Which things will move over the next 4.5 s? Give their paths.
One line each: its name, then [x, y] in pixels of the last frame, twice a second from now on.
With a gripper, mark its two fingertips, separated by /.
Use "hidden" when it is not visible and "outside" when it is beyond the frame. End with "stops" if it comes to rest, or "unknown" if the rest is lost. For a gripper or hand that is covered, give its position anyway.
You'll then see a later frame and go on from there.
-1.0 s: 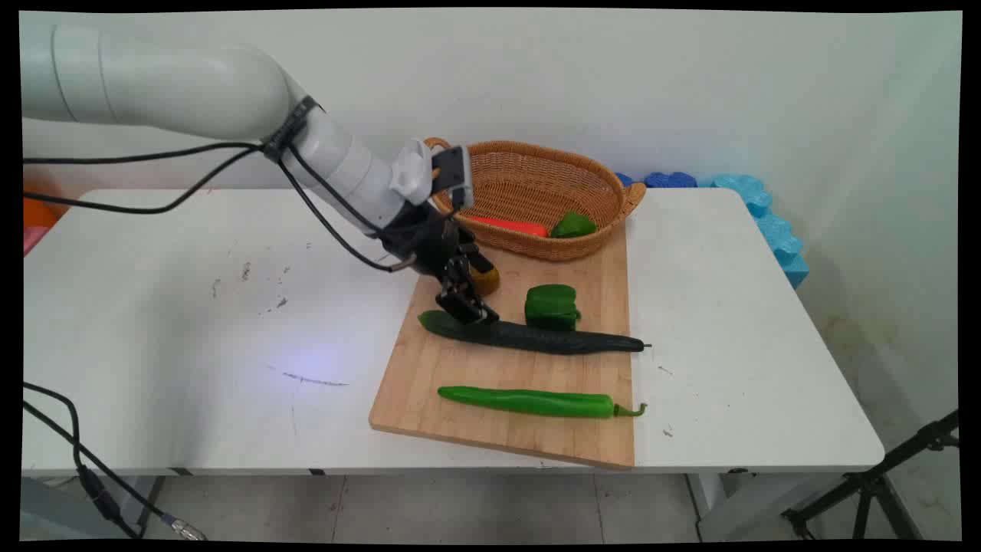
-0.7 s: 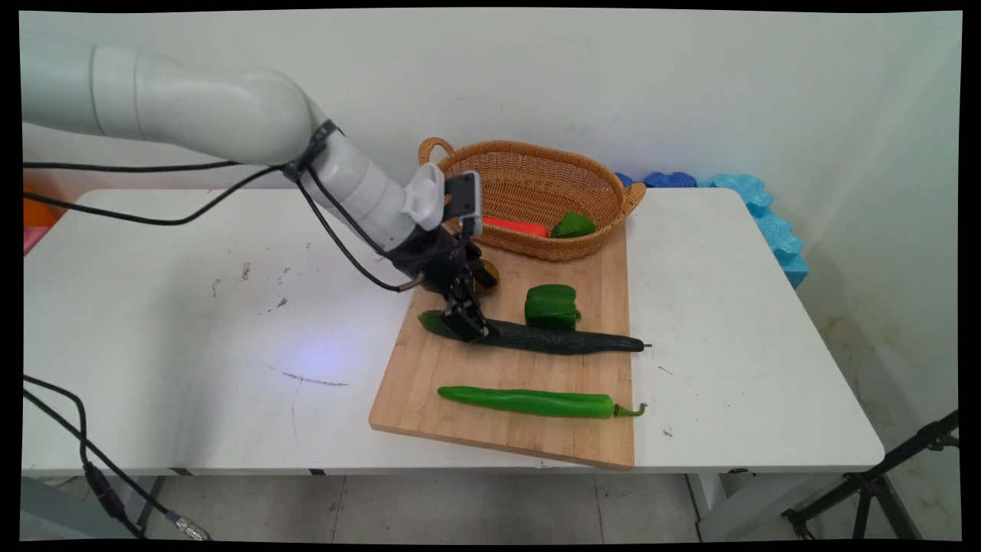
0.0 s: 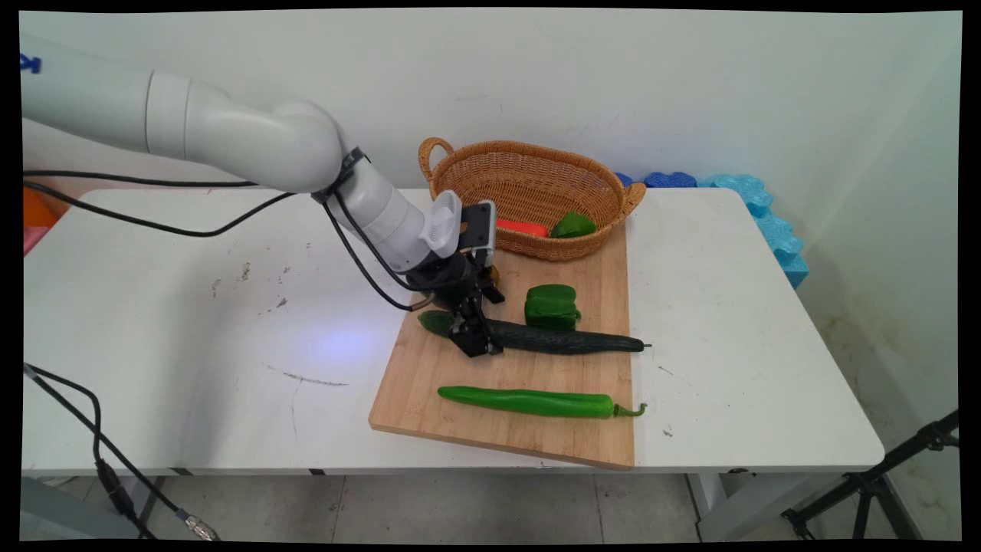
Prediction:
dark green cucumber: [529, 337] [529, 338] [526, 351] [531, 328] [533, 278] [533, 214] [524, 180] [519, 161] [521, 164] [523, 169]
robot gripper: [490, 354]/[501, 299] [495, 349]/[498, 321] [492, 359]/[494, 331] [489, 336]/[494, 310] [492, 287]/[496, 262] [492, 225]/[495, 202] [487, 191]/[489, 169] [486, 171]/[488, 150] [490, 174]/[492, 153] [490, 179]/[494, 158]

